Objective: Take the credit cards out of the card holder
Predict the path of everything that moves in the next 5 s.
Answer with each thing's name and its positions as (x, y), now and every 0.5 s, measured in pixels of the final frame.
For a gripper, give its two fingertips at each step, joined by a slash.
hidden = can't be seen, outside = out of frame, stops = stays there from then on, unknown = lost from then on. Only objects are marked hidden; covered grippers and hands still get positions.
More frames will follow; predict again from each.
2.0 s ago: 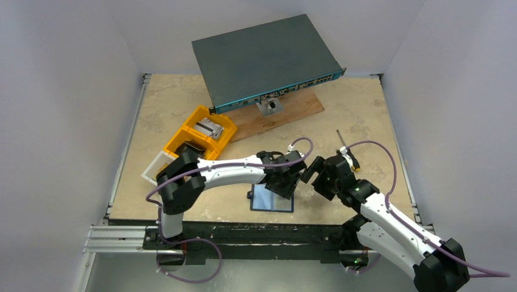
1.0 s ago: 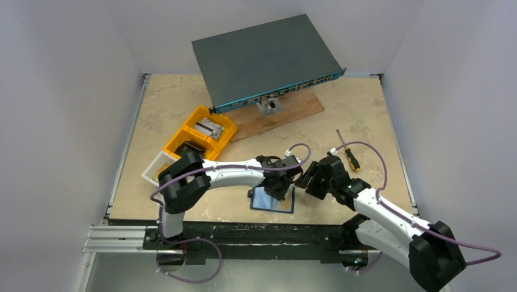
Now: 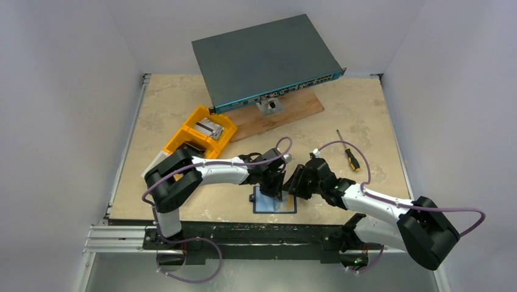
blue card holder: (275, 200) (272, 202) (271, 202) (271, 202) (271, 202) (271, 202) (271, 202) (270, 202) (268, 202) (258, 202) (254, 202)
gold credit card: (285, 200) (283, 201) (280, 202) (280, 202) (280, 201) (280, 201) (279, 201) (277, 201) (273, 201) (263, 202) (258, 202)
robot's left gripper: (281, 200)/(281, 200) (273, 198)/(281, 200) (253, 197)/(260, 199) (248, 196)/(254, 198) (258, 198)/(264, 199) (274, 195)/(275, 194) (265, 201)/(265, 201) (265, 201)/(266, 201) (264, 201)/(264, 201) (253, 203)/(255, 203) (251, 202)/(253, 201)
robot's right gripper: (282, 188)/(288, 191) (280, 187)/(287, 190) (271, 186)/(279, 190) (251, 195)/(261, 198) (254, 182)/(266, 186) (285, 188)/(291, 190) (287, 199)/(290, 199) (283, 201)/(285, 201) (278, 201)/(281, 201) (270, 202)/(271, 202) (266, 202)/(268, 203)

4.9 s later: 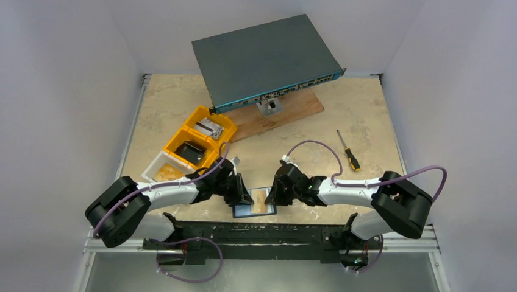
gold credit card: (258, 202) (257, 201) (257, 201) (256, 201) (255, 201) (254, 201) (254, 200) (253, 199) (252, 200) (251, 201) (248, 203)
robot's left gripper: (251, 202)/(253, 202) (253, 201)/(255, 200) (252, 199)/(253, 199) (254, 199)/(254, 199) (251, 200)/(251, 200) (250, 200)/(252, 198) (251, 199)/(251, 199) (251, 198)/(251, 198) (247, 200)/(247, 199) (244, 201)/(245, 201) (239, 205)/(239, 205)

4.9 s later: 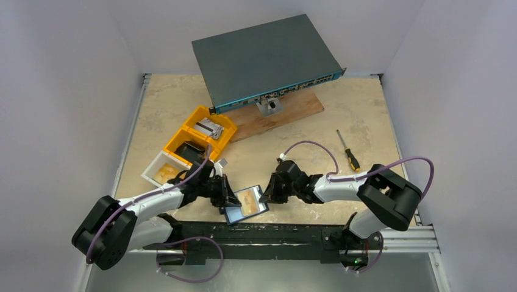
blue card holder: (246, 205) (246, 206) (246, 206) (257, 200) stops
gold credit card: (248, 202) (244, 204) (240, 204) (239, 202) (240, 199) (246, 187) (250, 179) (250, 179) (247, 178) (242, 179) (225, 184)
robot's left gripper: (240, 204)/(240, 204) (237, 206)/(237, 206) (233, 206)/(233, 206) (233, 202)/(233, 202) (235, 199)/(235, 199) (240, 188)/(240, 187) (243, 180)/(244, 180) (243, 179)/(245, 176) (244, 177)/(246, 174) (245, 176)/(245, 176) (232, 180)/(233, 180)
robot's right gripper: (262, 199)/(263, 200) (262, 199)/(263, 200) (263, 199)/(264, 199) (269, 193)/(275, 194) (257, 184)/(272, 185) (250, 186)/(263, 187) (251, 176)/(256, 178) (251, 178)/(251, 178) (248, 180)/(248, 180) (243, 179)/(244, 181) (248, 174)/(257, 179)

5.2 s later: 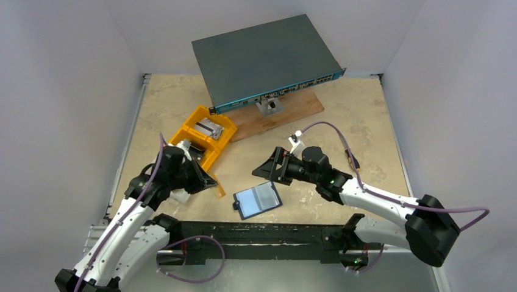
gold credit card: (217, 186) hidden hidden (176, 180) stops
robot's left gripper: (216, 183)/(216, 182) (182, 184)/(182, 184) (172, 177)/(172, 177) (163, 178)/(176, 169) (182, 170)/(195, 162) (230, 191)/(234, 190) (239, 200)/(240, 200) (246, 199)/(246, 199) (243, 197)/(243, 197) (237, 193)/(238, 193) (239, 190)/(239, 190)
robot's right gripper: (253, 172)/(265, 176) (260, 164)/(277, 167) (262, 165)/(281, 168) (263, 168)/(283, 169) (265, 176)/(279, 176) (265, 189)/(272, 189) (270, 193)/(272, 192) (267, 195)/(269, 195) (258, 198)/(260, 198) (249, 192)/(252, 192) (240, 194)/(249, 194)

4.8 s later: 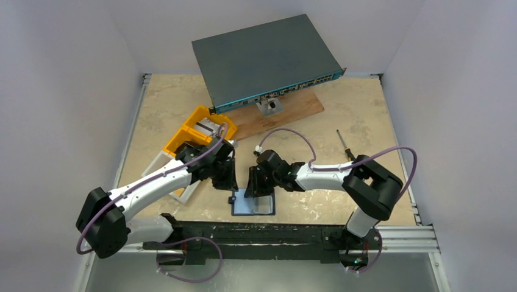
robot's left gripper: (237, 190)/(238, 190) (238, 189)/(238, 189) (242, 197)/(243, 197) (240, 202)/(240, 202) (242, 202)/(242, 202) (249, 202)/(249, 202) (251, 206)/(251, 206) (254, 206)/(254, 206) (253, 205)/(253, 205) (239, 196)/(242, 196) (229, 196)/(232, 195)
robot's right gripper: (245, 195)/(250, 195) (235, 189)/(246, 189) (263, 188)/(265, 188) (263, 196)/(264, 196) (254, 197)/(255, 197) (250, 199)/(252, 199) (250, 196)/(255, 196) (258, 194)/(268, 195) (263, 196)/(264, 196) (261, 194)/(262, 194) (249, 190)/(257, 191)

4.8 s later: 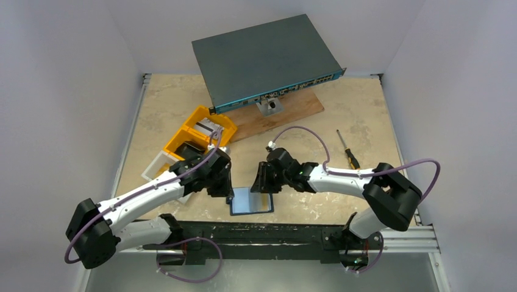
gold card with dark stripe: (261, 200) (261, 200) (261, 200) (261, 200) (261, 200) (260, 200) (258, 200) (255, 201) (253, 201) stops
robot's left gripper: (230, 195)/(233, 195) (228, 195)/(231, 195) (228, 197)/(230, 197) (241, 199)/(243, 199) (249, 200)/(251, 199) (250, 201)/(252, 200) (252, 201)/(254, 200) (250, 201)/(252, 200) (247, 202)/(249, 202) (247, 201)/(247, 200) (243, 201)/(243, 201)
robot's right gripper: (251, 190)/(257, 191) (239, 191)/(250, 192) (231, 194)/(243, 195) (240, 184)/(252, 186) (264, 194)/(269, 195) (266, 196)/(269, 196) (265, 200)/(266, 200) (262, 200)/(264, 200) stops

